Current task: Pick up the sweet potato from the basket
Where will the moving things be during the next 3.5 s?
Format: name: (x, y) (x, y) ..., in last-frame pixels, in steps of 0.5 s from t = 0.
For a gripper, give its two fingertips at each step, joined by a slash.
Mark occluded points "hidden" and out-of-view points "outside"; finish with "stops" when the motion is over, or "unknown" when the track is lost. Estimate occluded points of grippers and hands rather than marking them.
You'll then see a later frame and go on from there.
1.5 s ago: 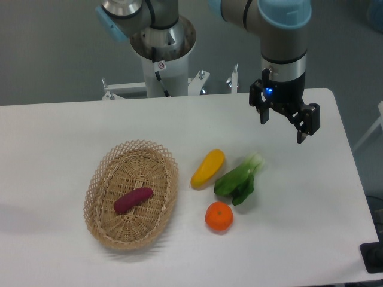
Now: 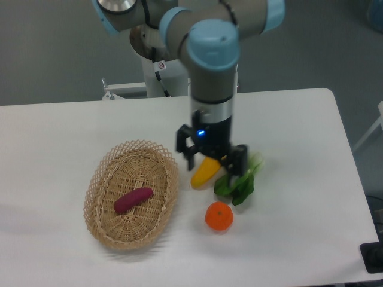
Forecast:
purple sweet potato: (133, 200) (133, 200) (133, 200) (133, 200) (133, 200) (160, 198) (192, 196) (223, 194)
black two-finger gripper: (190, 170)/(230, 186) (147, 179)/(179, 199) (123, 180)/(152, 200) (123, 185)/(150, 204) (121, 190)/(146, 207) (153, 191)/(171, 204) (185, 189)/(202, 202) (217, 188)/(233, 200)

